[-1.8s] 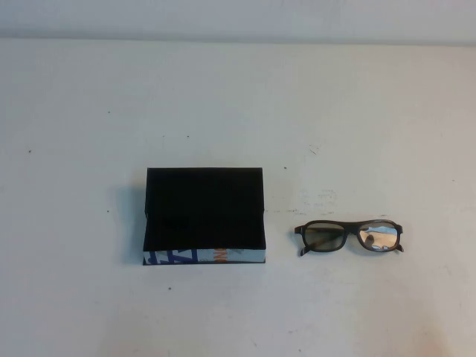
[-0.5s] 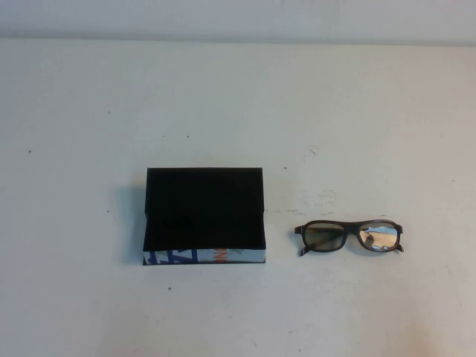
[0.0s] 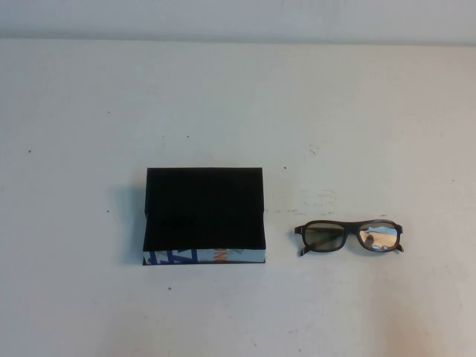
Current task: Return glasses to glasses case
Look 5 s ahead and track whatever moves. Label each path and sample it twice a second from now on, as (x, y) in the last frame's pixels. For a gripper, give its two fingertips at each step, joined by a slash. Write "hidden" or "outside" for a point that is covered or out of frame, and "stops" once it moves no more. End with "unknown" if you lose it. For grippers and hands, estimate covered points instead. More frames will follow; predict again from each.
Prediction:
robot's right gripper: outside outside (429, 292)/(429, 292) (383, 242)/(383, 241) (352, 241)/(348, 217) (352, 238)/(348, 215) (353, 242)/(348, 219) (353, 244)/(347, 222) (349, 239)/(346, 225) (350, 238)/(349, 234) (352, 239)/(352, 237)

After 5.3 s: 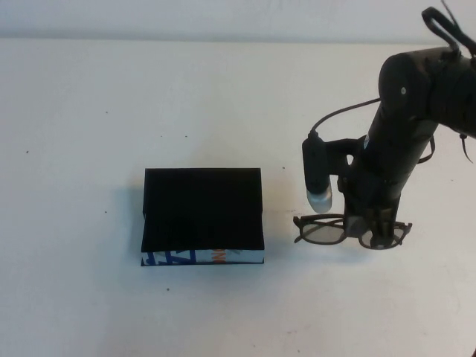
black-framed glasses: (353, 231) (269, 210) (207, 230) (205, 234) (206, 225) (209, 231) (208, 234) stops
robot's right gripper: (351, 233)/(351, 232) (271, 212)/(271, 211) (202, 231)/(202, 230) (205, 237)/(205, 236) (206, 230)/(206, 229) (206, 236)/(206, 235) (204, 243)/(204, 238) (208, 242)/(206, 228) (208, 215)/(209, 199) (253, 184)/(253, 184) (254, 172)/(254, 172)

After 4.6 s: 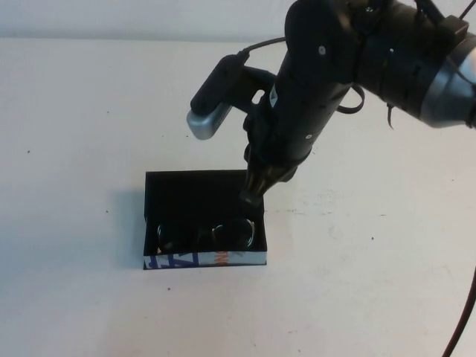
robot's left gripper: outside outside (12, 297)/(12, 297) (126, 291)/(126, 291) (175, 278)/(175, 278) (185, 281)/(185, 281) stops
robot's right gripper: (259, 179)/(260, 179) (253, 170)/(253, 170) (261, 155)/(261, 155) (261, 155)/(261, 155) (241, 111)/(241, 111) (232, 127)/(232, 127) (224, 160)/(224, 160) (220, 165)/(220, 165) (221, 167)/(222, 167) (217, 167)/(217, 167) (213, 168)/(213, 168)

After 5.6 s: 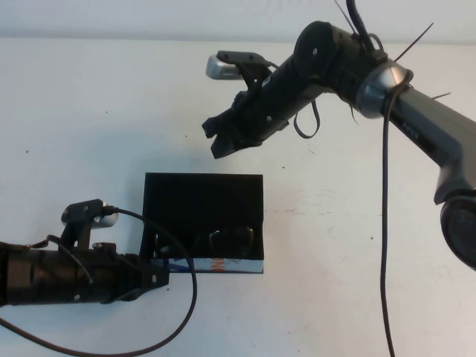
black glasses case with patterned side: (202, 223) (201, 231) (200, 239) (199, 246) stops
robot's left gripper: (183, 279)/(183, 279) (183, 278)/(183, 278) (183, 278)/(183, 278) (181, 277)/(181, 277) (148, 279)/(148, 279) (70, 199)/(70, 199) outside outside outside stops
robot's right gripper: (216, 151)/(216, 151) (223, 178)/(224, 178) (216, 179)/(216, 179) (192, 223)/(192, 222) (201, 235)/(201, 235) (203, 248)/(203, 248) (258, 235)/(258, 235) (410, 302)/(410, 302) (447, 335)/(447, 335) (471, 272)/(471, 272) outside

